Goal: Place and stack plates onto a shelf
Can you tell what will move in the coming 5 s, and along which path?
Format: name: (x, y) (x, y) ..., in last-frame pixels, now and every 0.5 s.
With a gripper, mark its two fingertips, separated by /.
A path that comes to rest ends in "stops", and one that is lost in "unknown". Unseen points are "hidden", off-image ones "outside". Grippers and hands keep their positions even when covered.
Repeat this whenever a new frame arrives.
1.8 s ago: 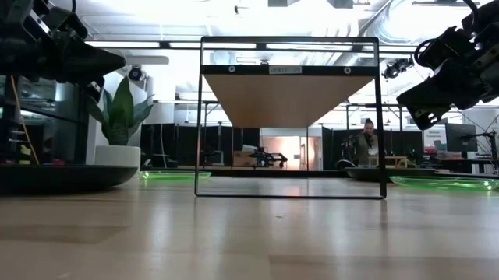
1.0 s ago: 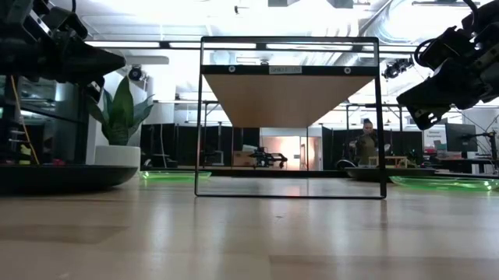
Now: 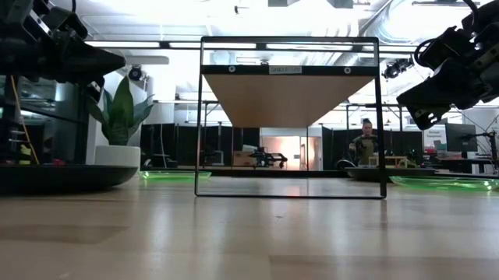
robot's right gripper: (401, 100)/(401, 101) (401, 100)/(401, 100) (401, 101)/(401, 101) (401, 100)/(401, 100) (401, 100)/(401, 101) (401, 101)/(401, 101) (401, 101)/(401, 101) (401, 100)/(401, 100) (390, 83)/(390, 83) outside (372, 93)/(375, 94)

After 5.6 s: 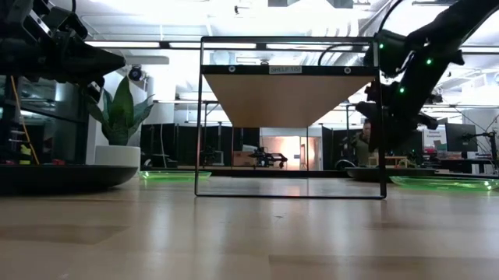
black plate: (391, 174) (391, 174) (391, 167) (387, 143) (352, 92) hidden hidden hidden hidden hidden hidden
robot's right gripper: (370, 151)/(382, 152) (372, 176)/(383, 175) (378, 174)/(379, 174) (367, 125)/(367, 125) (311, 63)/(311, 63) (283, 93)/(283, 93) (281, 101)/(281, 101) (273, 100)/(273, 100) (273, 101)/(273, 101) (273, 101)/(273, 101) (268, 94)/(268, 91)

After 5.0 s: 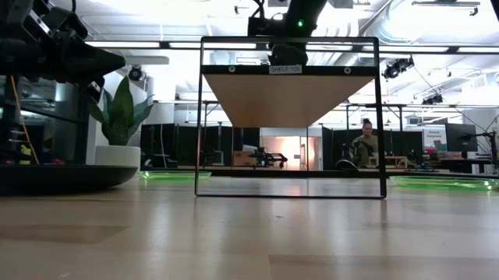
robot's right gripper: (268, 94)/(268, 91) (296, 71)/(295, 73) (396, 59)/(392, 66) (440, 154)/(445, 155) (420, 174)/(429, 170) (419, 187)/(428, 180) (423, 183)/(423, 183) (418, 172)/(418, 172) (394, 108)/(394, 108) (423, 147)/(423, 147) (394, 172)/(404, 172)

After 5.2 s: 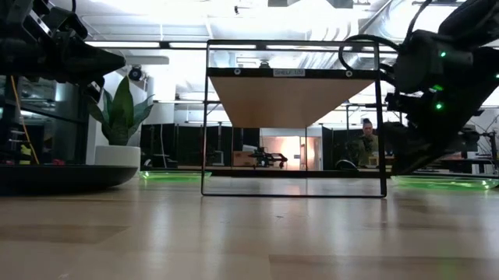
translucent green plate: (446, 183) (446, 183) (441, 180) (420, 163) (365, 121) (309, 79) hidden hidden hidden hidden hidden
robot's right gripper: (393, 172)/(403, 170) (393, 183)/(404, 180) (405, 183)/(406, 182) (387, 149)/(387, 149) (363, 84)/(363, 84) (285, 32)/(285, 32) (260, 67)/(260, 67) (248, 37)/(250, 38) (285, 47)/(289, 47) (331, 47)/(335, 45) (372, 96)/(377, 96)

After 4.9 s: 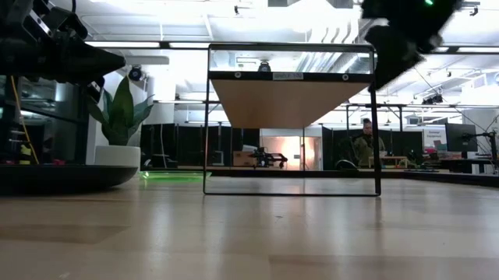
black plate: (61, 179) (61, 179) (61, 179) (61, 179) (61, 179) (61, 179) (61, 179) (61, 179) (61, 179) (66, 179) (76, 180)
robot's left gripper: (125, 63)/(125, 63) (125, 63)/(125, 63) (125, 63)/(125, 63) (125, 63)/(125, 63) (125, 63)/(125, 63) (125, 63)/(125, 63) (130, 44)/(130, 44) (141, 66)/(140, 66) (136, 137)/(129, 138) (135, 172)/(123, 176) (128, 169)/(126, 170)
robot's right gripper: (371, 90)/(375, 89) (344, 93)/(347, 98) (322, 87)/(324, 92) stops

